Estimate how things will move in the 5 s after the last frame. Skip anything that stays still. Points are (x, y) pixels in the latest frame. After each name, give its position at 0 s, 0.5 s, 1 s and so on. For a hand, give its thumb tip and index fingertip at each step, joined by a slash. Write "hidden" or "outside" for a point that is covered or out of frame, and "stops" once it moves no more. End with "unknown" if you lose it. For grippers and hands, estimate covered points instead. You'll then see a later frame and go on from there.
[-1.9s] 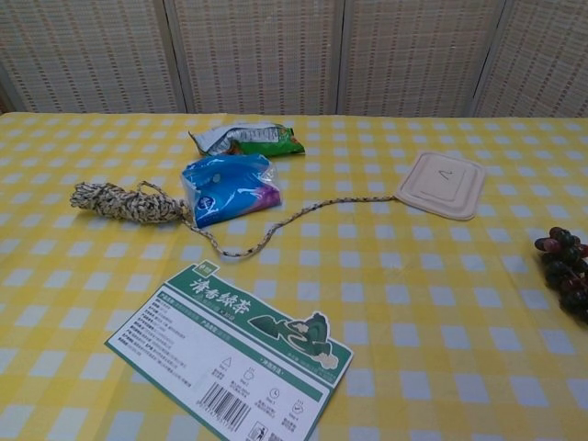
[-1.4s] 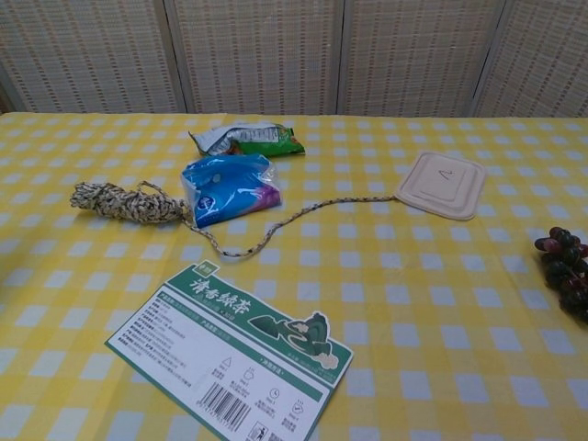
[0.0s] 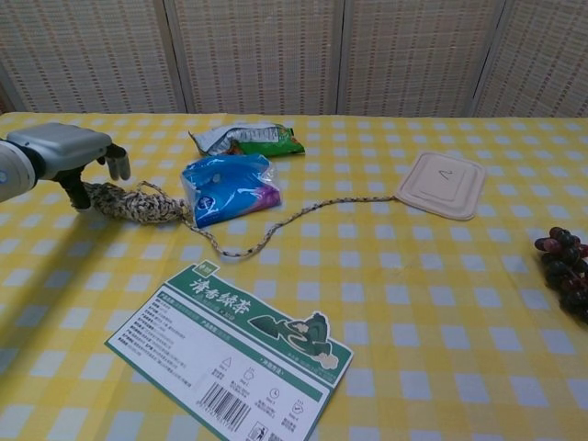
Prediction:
braided rope bundle: (138, 206) (138, 206) (139, 204) (142, 200) (135, 195) (125, 167) (104, 99) (86, 62) (78, 61) (74, 65) (69, 67)
left robot hand: (97, 202)/(125, 178) (106, 200)/(127, 185) (115, 205)/(127, 190) (129, 211)/(125, 193) (121, 206)/(118, 189) (110, 180)/(107, 159) (91, 119)/(83, 88) (75, 85)/(62, 49) (64, 85)/(49, 48) (59, 92)/(44, 53) (52, 93)/(38, 54)
right robot hand: outside outside outside outside outside outside outside (547, 120)/(506, 114) (424, 163)/(404, 162) (383, 189)/(367, 177) (373, 198)/(361, 184)

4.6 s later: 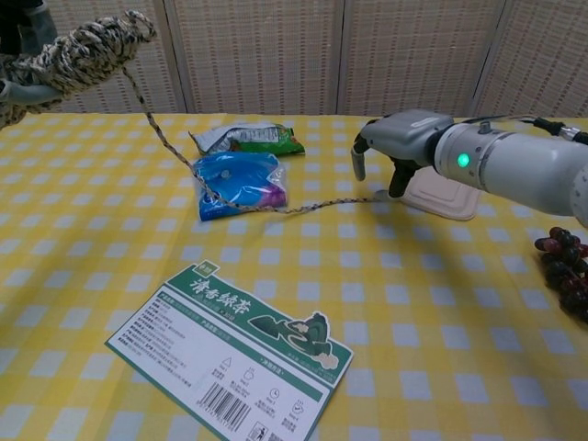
braided rope bundle: (73, 66) (68, 67) (63, 69) (61, 72) (59, 74) (54, 66) (40, 34) (55, 23) (129, 50) (187, 59) (229, 51)
left robot hand: (58, 93)/(43, 54) (50, 93)/(36, 54) (45, 96)/(31, 56) (43, 100)/(29, 60) (41, 103)/(27, 62) (37, 95)/(22, 55) (29, 65)/(12, 24) (58, 42)/(45, 7) (122, 71)/(108, 38) (179, 81)/(162, 45) (223, 72)/(203, 36)
right robot hand: (376, 195)/(360, 179) (372, 199)/(362, 185) (370, 203)/(365, 193) (371, 205)/(369, 199) (371, 205)/(370, 199) (370, 196)/(370, 191) (367, 168)/(368, 163) (335, 108)/(334, 101) outside outside outside

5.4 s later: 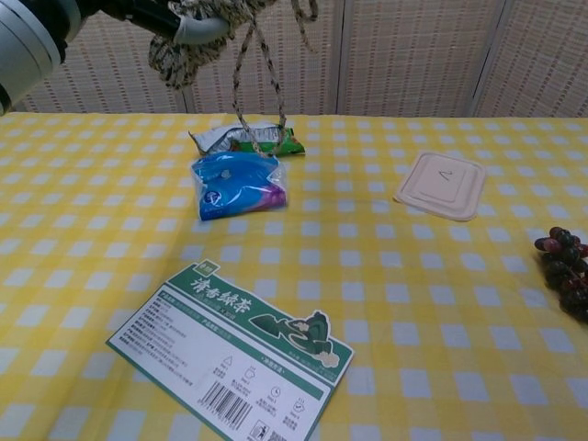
braided rope bundle: (225, 14) (161, 3) (241, 8) (214, 8) (171, 8) (135, 16) (152, 51) (198, 91) (235, 92) (239, 55) (213, 20)
left robot hand: (227, 27)/(204, 0) outside outside outside outside outside (139, 68)/(128, 35) (180, 110)/(174, 74) (215, 118)/(209, 77) (223, 83)/(210, 39) (209, 37)/(189, 5)
right robot hand: outside (302, 15)/(302, 7) (306, 71)/(305, 64) (315, 110)/(314, 104) (315, 140)/(313, 134) (275, 125)/(273, 118) (214, 69)/(211, 61) (198, 31)/(196, 22) (214, 19)/(213, 10) (241, 23)/(240, 15) (263, 33)/(261, 25)

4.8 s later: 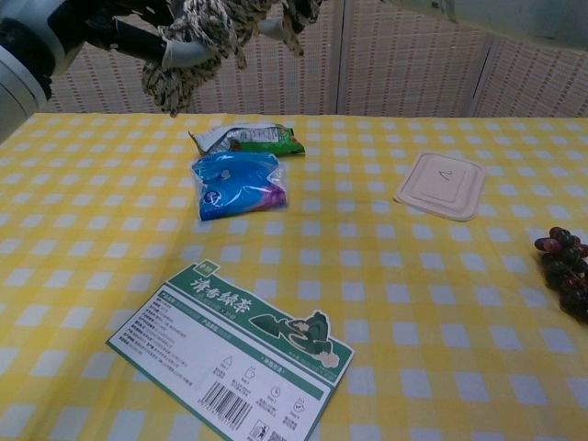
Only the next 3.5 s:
braided rope bundle: (223, 26) (198, 13) (167, 4) (146, 4) (154, 18) (155, 39) (142, 35) (131, 25)
left robot hand: (214, 51)/(195, 7) (200, 15)/(180, 2) outside outside (151, 24)/(132, 8) (147, 60)/(130, 22) (134, 55)/(117, 17) (124, 44)/(106, 6)
right robot hand: (260, 27)/(257, 18) (267, 44)/(266, 36) (273, 68)/(273, 60) (283, 89)/(268, 62) (329, 74)/(295, 24) (417, 45)/(394, 0) (471, 51)/(455, 0) outside

